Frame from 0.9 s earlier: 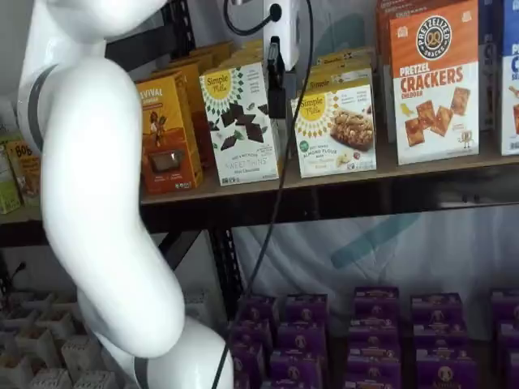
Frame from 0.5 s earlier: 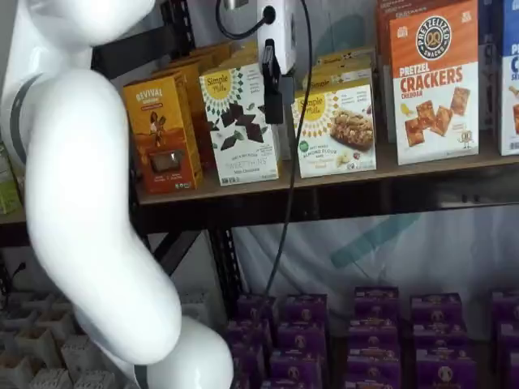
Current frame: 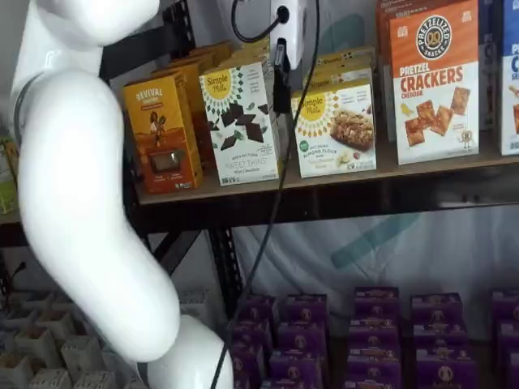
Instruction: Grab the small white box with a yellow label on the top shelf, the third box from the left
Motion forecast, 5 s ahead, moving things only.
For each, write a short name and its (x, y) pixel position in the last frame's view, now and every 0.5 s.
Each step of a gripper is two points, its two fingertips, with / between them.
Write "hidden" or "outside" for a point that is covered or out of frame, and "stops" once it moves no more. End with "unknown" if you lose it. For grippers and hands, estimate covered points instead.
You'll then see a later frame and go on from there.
white and yellow almond flour bars box: (334, 130) (334, 130) (334, 130) (334, 130) (334, 130) (334, 130) (334, 129) (334, 129) (330, 129) (313, 131) (300, 140)
gripper: (283, 111)/(293, 84) (304, 112)/(312, 84) (311, 122)/(318, 97) (318, 124)/(324, 104) (318, 124)/(323, 107) (319, 123)/(323, 108) (319, 122)/(322, 111) (320, 122)/(322, 113) (315, 120)/(318, 112) (301, 120)/(305, 111) (282, 124)/(286, 116)

